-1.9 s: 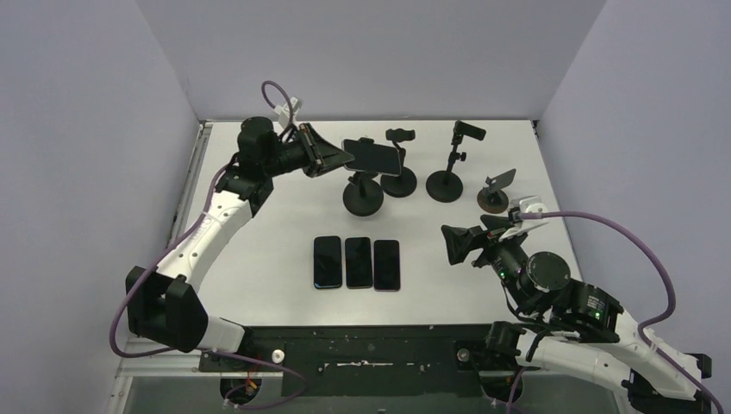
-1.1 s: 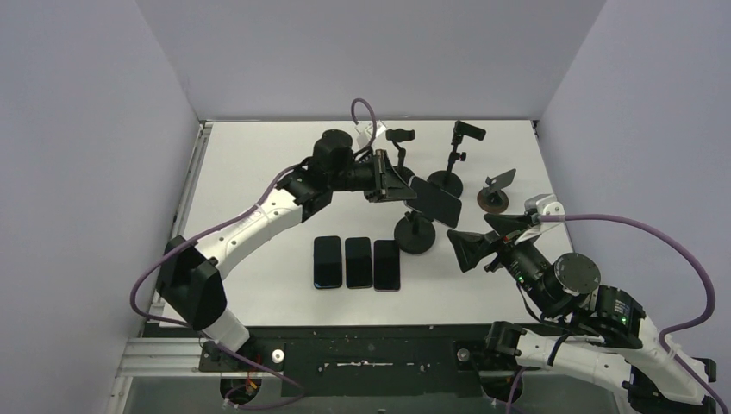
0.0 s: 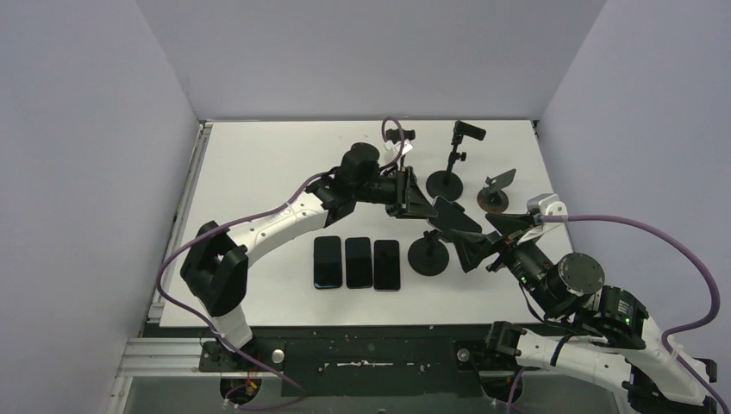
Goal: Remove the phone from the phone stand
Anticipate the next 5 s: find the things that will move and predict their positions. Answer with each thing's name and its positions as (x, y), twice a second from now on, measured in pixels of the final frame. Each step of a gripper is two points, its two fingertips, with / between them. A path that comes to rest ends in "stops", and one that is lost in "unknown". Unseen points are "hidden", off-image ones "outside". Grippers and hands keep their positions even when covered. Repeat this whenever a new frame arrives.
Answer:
black phone: (455, 218) (454, 220) (451, 225) (454, 226) (455, 224) (455, 223) (454, 223) (451, 223) (448, 225) (445, 231) (442, 236)
robot's left gripper: (435, 216)/(438, 215) (428, 206)/(435, 203) (338, 185)/(357, 188) (335, 204)/(354, 213) (399, 229)/(416, 255) (425, 217)/(441, 243) (431, 219)/(439, 234) (437, 225)/(439, 232) (438, 227)/(437, 234) (438, 234)/(437, 240) (437, 237)/(435, 243)
robot's right gripper: (451, 229)/(484, 214) (443, 231)/(477, 215) (410, 228)/(447, 207) (426, 198)/(461, 184) (442, 193)/(476, 185) (444, 200)/(478, 192) (442, 200)/(476, 190) (433, 207)/(467, 196) (433, 223)/(466, 210) (433, 240)/(465, 225) (431, 252)/(462, 239)

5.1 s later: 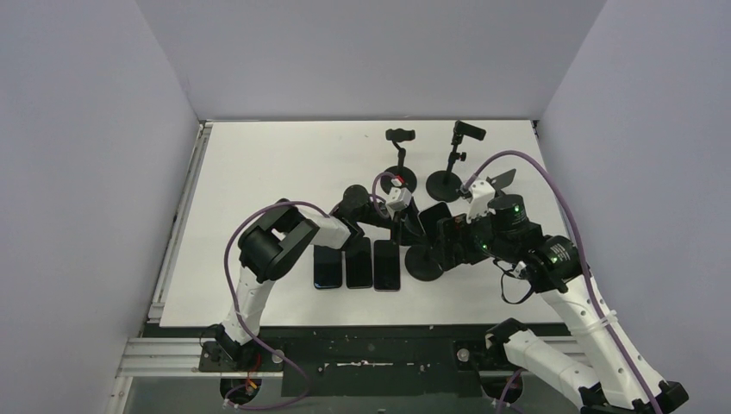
robot's left gripper: (437, 237)/(435, 243) (438, 237)/(436, 243) (437, 238)/(435, 243) (437, 238)/(435, 243) (437, 238)/(435, 243) (437, 238)/(435, 243) (437, 237)/(436, 242) (433, 238)/(431, 247) (393, 213)/(401, 234) (375, 231)/(389, 239) (407, 211)/(418, 225)
robot's right gripper: (432, 253)/(463, 241) (425, 264)/(457, 249) (426, 259)/(461, 247) (419, 223)/(457, 215) (415, 215)/(453, 208) (419, 213)/(454, 206) (415, 215)/(448, 207) (420, 216)/(448, 210) stops

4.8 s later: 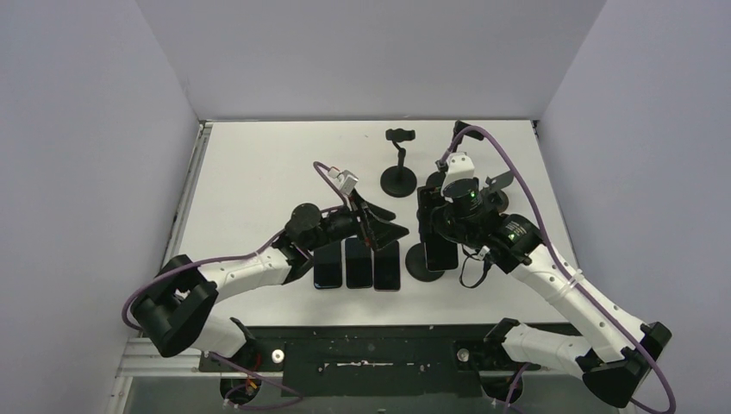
robot's left gripper: (396, 216)/(408, 229) (415, 210)/(424, 222) (409, 229)/(417, 243) (419, 237)/(426, 247) (419, 232)/(423, 237) stops

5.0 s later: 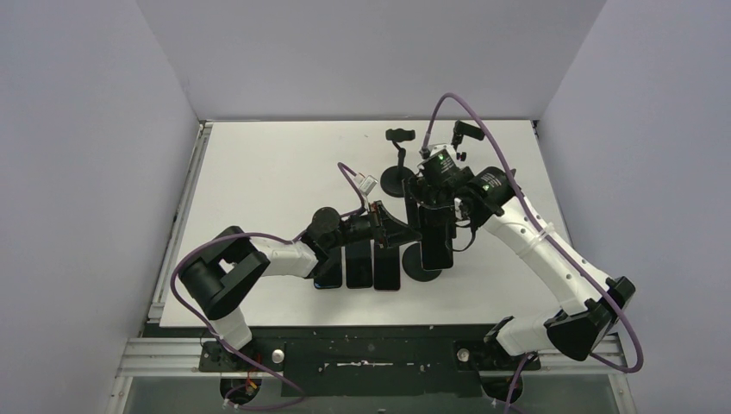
robot's left gripper: (421, 234)/(422, 236) (422, 235)/(423, 236) (422, 235)/(423, 236) (421, 233)/(423, 235) (422, 234)/(423, 236) (423, 235)/(423, 236) (415, 234)/(416, 235) (411, 233)/(411, 234) (409, 232)/(410, 233) stops

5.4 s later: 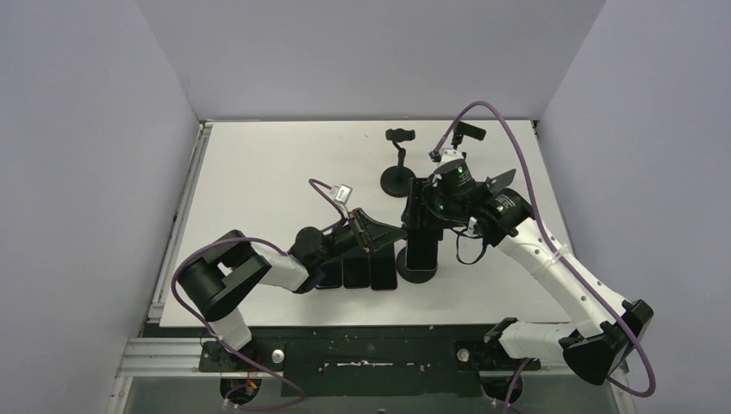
black phone: (423, 237) (439, 238) (439, 238) (438, 238) (436, 238) (432, 240) (431, 243) (430, 244) (430, 241) stops
robot's left gripper: (406, 232)/(406, 232) (402, 225)/(405, 229) (414, 228)/(423, 236) (419, 228)/(427, 235) (424, 233)/(426, 234) (417, 236)/(417, 236) stops
robot's right gripper: (408, 218)/(434, 217) (424, 220)/(452, 219) (422, 219)/(449, 217) (421, 220)/(449, 218) (421, 219)/(448, 217) (414, 222)/(438, 222) (416, 223)/(437, 224) (422, 220)/(455, 221) (439, 241)/(459, 241) (433, 235)/(458, 235) (427, 252)/(459, 243)

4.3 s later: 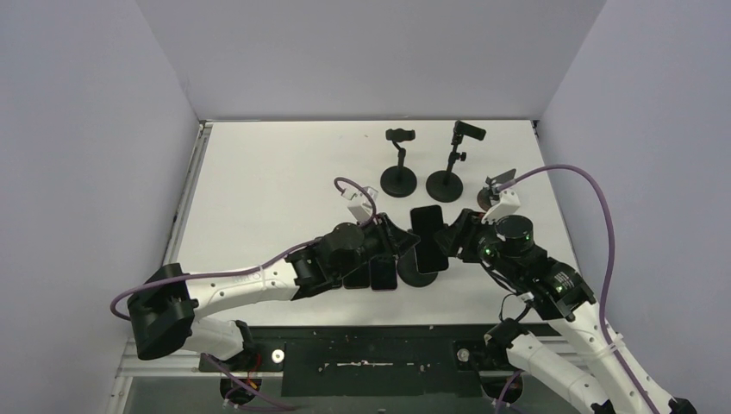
robot's right gripper: (436, 235)/(452, 236) (430, 247)/(463, 240) (420, 253)/(451, 242) (410, 263)/(443, 250) (409, 260)/(441, 249) (415, 259)/(440, 251) (412, 260)/(438, 253) (408, 261)/(433, 255) (409, 262)/(434, 257) (414, 263)/(438, 256) (407, 258)/(442, 247)

